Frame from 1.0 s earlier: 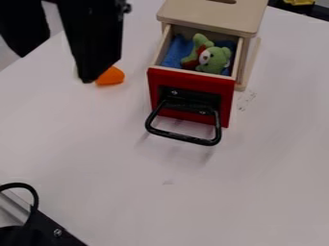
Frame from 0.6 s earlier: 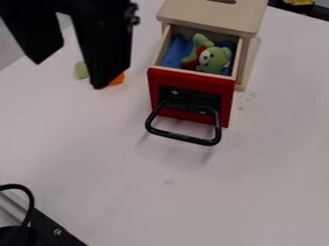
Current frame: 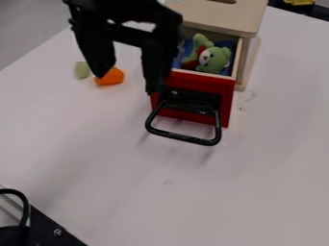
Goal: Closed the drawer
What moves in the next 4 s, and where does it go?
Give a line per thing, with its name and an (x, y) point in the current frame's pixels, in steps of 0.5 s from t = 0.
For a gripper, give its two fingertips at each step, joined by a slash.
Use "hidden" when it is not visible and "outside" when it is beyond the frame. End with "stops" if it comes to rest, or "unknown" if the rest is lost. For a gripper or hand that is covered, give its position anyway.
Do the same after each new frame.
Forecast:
red wooden drawer with black handle: (194, 82) (194, 82) (194, 82) (193, 81) (193, 73) (198, 64) (203, 54) stops
black robot gripper: (100, 78)/(152, 94) (127, 96)/(173, 108) (141, 101)/(181, 108) (155, 96)/(195, 104) (164, 87)/(204, 95) (169, 69)/(207, 77) (175, 52)/(210, 60) (168, 40)/(206, 46) (147, 20)/(187, 27)

